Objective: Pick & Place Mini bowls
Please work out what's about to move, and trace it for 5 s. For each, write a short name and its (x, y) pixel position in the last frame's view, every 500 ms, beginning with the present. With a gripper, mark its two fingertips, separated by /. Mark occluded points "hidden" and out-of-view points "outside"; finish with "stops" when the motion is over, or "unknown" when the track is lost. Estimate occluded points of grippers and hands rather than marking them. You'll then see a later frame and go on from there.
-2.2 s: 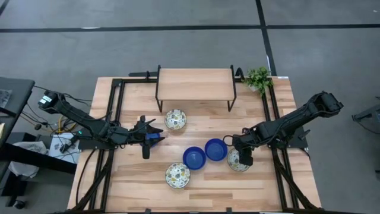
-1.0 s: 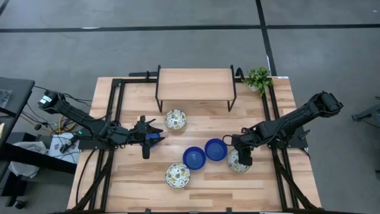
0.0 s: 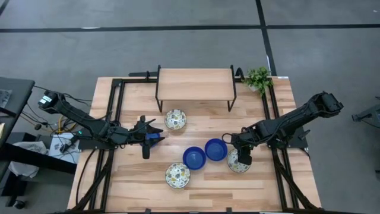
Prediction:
white floral patterned bowl: (239, 160) (239, 160) (238, 162) (237, 161) (224, 151) (210, 141) (195, 134) (190, 128) (188, 123) stops
robot's left gripper: (164, 132)/(165, 138) (164, 132)/(165, 138) (164, 132)/(165, 138) (164, 132)/(165, 138) (165, 130)/(166, 136) (165, 122)/(166, 129) (179, 122)/(180, 129) (174, 123)/(176, 130) (172, 117)/(176, 121) (177, 120)/(181, 124) (177, 120)/(181, 124)
robot's right gripper: (239, 153)/(239, 150) (239, 152)/(239, 150) (239, 152)/(239, 152) (238, 150)/(238, 150) (232, 144)/(232, 144) (213, 132)/(213, 132) (200, 126)/(200, 126) (196, 120)/(196, 120) (195, 116)/(195, 116) stops

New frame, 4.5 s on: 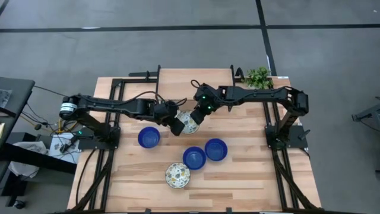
white floral patterned bowl: (188, 122) (188, 124) (188, 127) (188, 129) (187, 130) (185, 133) (184, 135) (183, 132) (181, 119) (179, 99) (174, 83)
robot's left gripper: (177, 120)/(181, 124) (177, 120)/(181, 124) (178, 120)/(181, 123) (178, 123)/(180, 125) (177, 126)/(178, 126) (177, 127)/(178, 127) (178, 129)/(178, 129) (177, 127)/(177, 127) (173, 115)/(173, 115) (172, 92)/(172, 92) (167, 77)/(167, 77)
robot's right gripper: (194, 115)/(194, 115) (194, 117)/(194, 117) (194, 120)/(194, 120) (194, 122)/(194, 122) (193, 122)/(193, 122) (192, 124)/(193, 123) (192, 123)/(194, 120) (198, 111)/(198, 108) (209, 103)/(210, 99) (218, 100)/(220, 97) (217, 101)/(219, 98)

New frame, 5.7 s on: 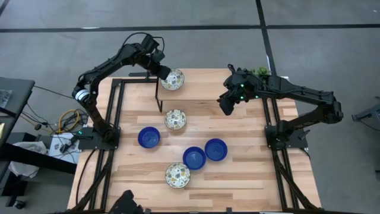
robot's left gripper: (166, 76)/(166, 76) (165, 75)/(165, 75) (163, 74)/(166, 76) (162, 72)/(166, 75) (157, 66)/(161, 69) (166, 93)/(169, 97) (175, 119)/(174, 125) (159, 129)/(159, 134) (157, 131)/(157, 137) (169, 123)/(170, 130) (165, 128)/(168, 133)
robot's right gripper: (217, 101)/(219, 98) (218, 99)/(220, 96) (218, 99)/(220, 96) (218, 99)/(220, 96) (218, 99)/(220, 96) (203, 100)/(205, 97) (183, 113)/(183, 110) (217, 130)/(218, 126) (221, 130)/(222, 126) (205, 127)/(206, 123) (201, 122)/(202, 118)

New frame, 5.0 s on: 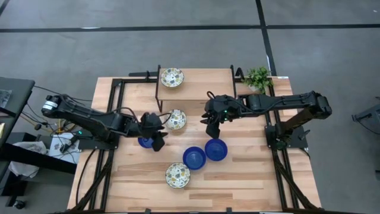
robot's left gripper: (165, 128)/(168, 133) (168, 129)/(170, 134) (171, 130)/(173, 135) (172, 136)/(174, 141) (171, 141)/(173, 146) (172, 145)/(174, 151) (179, 152)/(180, 157) (184, 162)/(185, 168) (176, 168)/(177, 175) (174, 162)/(175, 169) (174, 162)/(175, 169)
robot's right gripper: (201, 122)/(202, 118) (199, 116)/(200, 112) (192, 120)/(192, 115) (191, 124)/(190, 120) (193, 125)/(192, 121) (194, 126)/(193, 122) (205, 131)/(205, 127) (217, 134)/(216, 130) (221, 148)/(221, 143) (221, 154)/(221, 149) (220, 154)/(221, 149)

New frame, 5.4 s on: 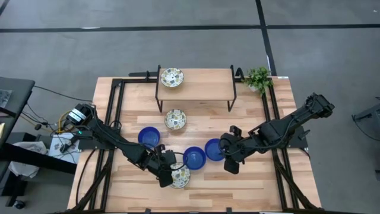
white floral patterned bowl: (178, 175) (178, 175) (178, 175) (178, 175) (177, 175) (175, 179) (174, 183) (176, 183) (177, 176) (176, 143) (175, 105)
robot's left gripper: (173, 164)/(174, 170) (174, 164)/(176, 170) (172, 163)/(174, 169) (170, 164)/(172, 170) (169, 164)/(171, 170) (169, 169)/(170, 171) (170, 172)/(170, 172) (172, 174)/(172, 175) (172, 171)/(173, 171) (175, 138)/(175, 138) (166, 93)/(166, 93)
robot's right gripper: (219, 155)/(220, 150) (219, 155)/(220, 150) (219, 155)/(220, 150) (219, 154)/(220, 150) (219, 155)/(219, 150) (218, 154)/(219, 149) (218, 153)/(219, 149) (218, 153)/(219, 149) (218, 153)/(219, 148) (217, 149)/(218, 145) (212, 129)/(213, 124)

